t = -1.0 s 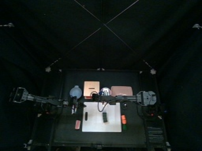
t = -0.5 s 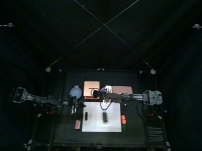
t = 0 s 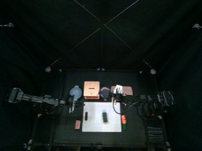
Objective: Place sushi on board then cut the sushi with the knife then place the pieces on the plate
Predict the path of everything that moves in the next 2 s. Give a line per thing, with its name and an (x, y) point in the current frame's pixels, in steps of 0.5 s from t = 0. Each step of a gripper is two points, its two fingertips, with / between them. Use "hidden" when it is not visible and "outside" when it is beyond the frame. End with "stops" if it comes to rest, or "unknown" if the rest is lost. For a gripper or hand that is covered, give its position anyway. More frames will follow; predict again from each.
red plastic knife: (104, 95) (108, 101) (106, 107) stops
robot's left gripper: (84, 105)/(84, 105) (83, 104)/(83, 104) (86, 101)/(85, 107) (91, 104)/(90, 112) (95, 106)/(95, 113)
robot's right gripper: (112, 95)/(113, 93) (113, 102)/(114, 101) (111, 109)/(111, 108) stops

